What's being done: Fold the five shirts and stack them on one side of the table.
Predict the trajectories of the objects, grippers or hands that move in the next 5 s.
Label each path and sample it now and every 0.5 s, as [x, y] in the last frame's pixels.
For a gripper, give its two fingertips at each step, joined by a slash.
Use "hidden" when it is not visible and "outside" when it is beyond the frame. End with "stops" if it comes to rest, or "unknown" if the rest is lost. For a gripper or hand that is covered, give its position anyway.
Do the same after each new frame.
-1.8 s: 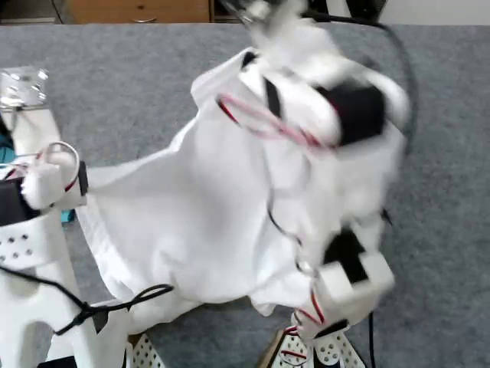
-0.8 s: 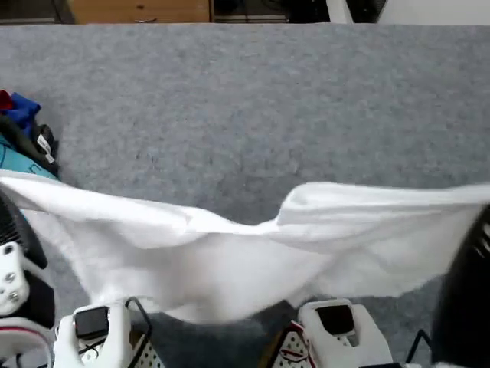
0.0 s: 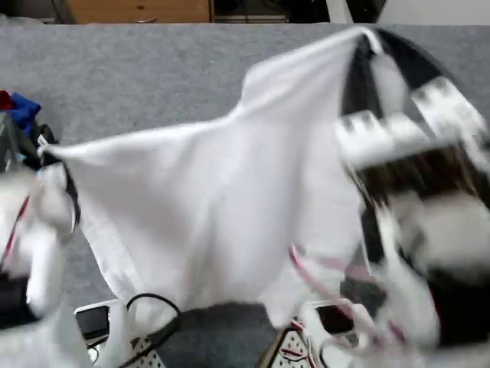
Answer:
white printed T-shirt: [234, 190] [229, 172] [225, 165] [221, 193] [219, 203] [219, 207] [219, 211] stops
left gripper: [47, 152]/[41, 153] [65, 128]/[59, 130] [82, 120]/[76, 122] [92, 163]/[86, 163] [98, 202]/[93, 202] [102, 224]/[96, 225] [102, 233]/[96, 234] [102, 236]/[97, 236] [104, 233]/[91, 235] [102, 215]/[78, 220] [118, 183]/[96, 188]
right gripper: [364, 35]/[377, 30] [325, 21]/[335, 16] [296, 31]/[303, 27] [304, 125]/[309, 121] [308, 196]/[312, 192] [311, 243]/[315, 239] [312, 275]/[315, 270] [312, 284]/[314, 279] [312, 286]/[314, 275] [312, 279]/[314, 258] [299, 204]/[311, 187]

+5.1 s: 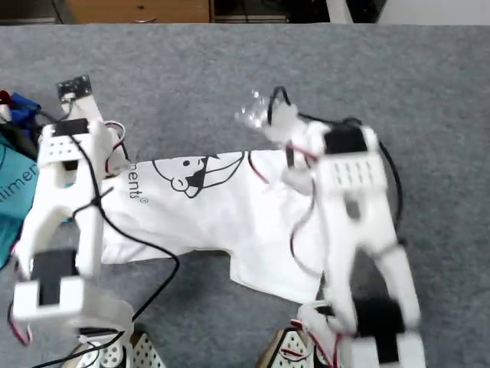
white printed T-shirt: [218, 213] [213, 211] [212, 209] [212, 208] [212, 208] [212, 208] [209, 210] [206, 212] [208, 211] stops
left gripper: [122, 179]/[101, 183] [109, 179]/[96, 182] [101, 165]/[86, 168] [102, 174]/[87, 176] [104, 191]/[90, 193] [100, 199]/[87, 200] [95, 220]/[81, 221] [88, 245]/[76, 245] [101, 195]/[87, 195] [102, 182]/[89, 184] [102, 181]/[89, 183]
right gripper: [296, 187]/[310, 171] [296, 169]/[309, 155] [308, 162]/[321, 148] [298, 166]/[311, 152] [285, 166]/[298, 153] [293, 152]/[306, 139] [292, 156]/[305, 143] [289, 165]/[302, 152] [297, 153]/[310, 140] [294, 165]/[307, 152] [296, 187]/[309, 174]

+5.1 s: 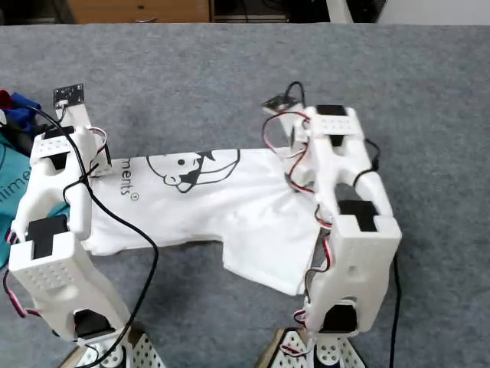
white printed T-shirt: [210, 209] [211, 209] [211, 209] [211, 209] [211, 208] [211, 207] [209, 206] [207, 203] [206, 201] stops
left gripper: [103, 181]/[90, 182] [97, 166]/[82, 168] [89, 169]/[73, 172] [97, 206]/[81, 209] [98, 214]/[83, 217] stops
right gripper: [296, 191]/[309, 178] [308, 175]/[322, 161] [293, 202]/[305, 184] [279, 264]/[289, 242] [271, 278]/[279, 256] [265, 280]/[271, 259] [264, 264]/[268, 248] [266, 237]/[268, 226] [266, 211]/[268, 204] [262, 194]/[264, 183] [257, 176]/[260, 162]

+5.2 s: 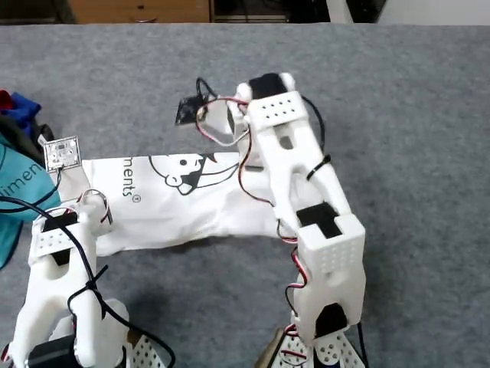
right gripper: [255, 169]/[258, 154] [254, 196]/[258, 180] [254, 223]/[257, 205] [253, 249]/[256, 231] [261, 236]/[263, 219] [260, 243]/[262, 227] [258, 245]/[260, 234] [254, 226]/[255, 220] [245, 188]/[247, 182] [242, 175]/[243, 168] [244, 188]/[245, 178]

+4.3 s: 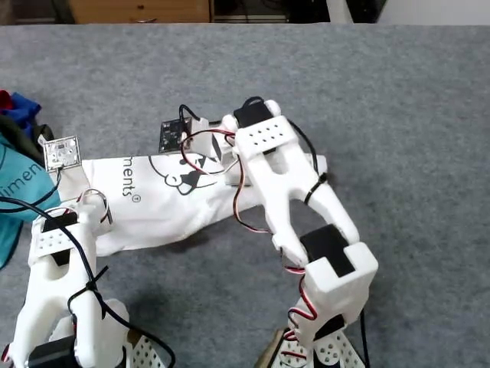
white printed T-shirt: [199, 195] [201, 197] [203, 199] [203, 200] [203, 199] [203, 199] [203, 199] [202, 199] [202, 199] [213, 198] [236, 194]
left gripper: [99, 214]/[83, 217] [99, 214]/[83, 217] [99, 214]/[83, 217] [99, 214]/[83, 217] [90, 208]/[72, 213] [84, 203]/[58, 211] [95, 212]/[66, 220] [97, 215]/[77, 218] [102, 212]/[95, 212] [132, 203]/[127, 202] [196, 194]/[190, 192]
right gripper: [241, 170]/[242, 164] [243, 183]/[244, 174] [245, 196]/[246, 184] [242, 202]/[243, 185] [258, 190]/[262, 170] [283, 177]/[290, 157] [286, 177]/[294, 157] [290, 176]/[299, 157] [316, 172]/[330, 159] [360, 170]/[380, 167] [385, 173]/[406, 175]

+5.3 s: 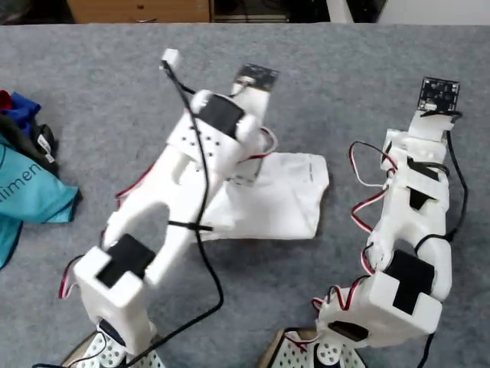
white printed T-shirt: [249, 192] [256, 190] [261, 190] [262, 192] [262, 192] [262, 192] [265, 192] [267, 191] stops
left gripper: [239, 186]/[234, 183] [275, 185]/[269, 182] [305, 185]/[298, 182] [312, 189]/[292, 180] [259, 127]/[236, 121] [167, 132]/[144, 132] [162, 163]/[142, 165] [158, 187]/[140, 192] stops
right gripper: [393, 173]/[413, 176] [403, 171]/[423, 178] [411, 170]/[430, 179] [411, 170]/[430, 179] [410, 170]/[430, 179] [353, 149]/[377, 144] [325, 153]/[349, 145] [303, 160]/[326, 149] [306, 175]/[322, 167] [308, 191]/[318, 185] [310, 201]/[316, 196]

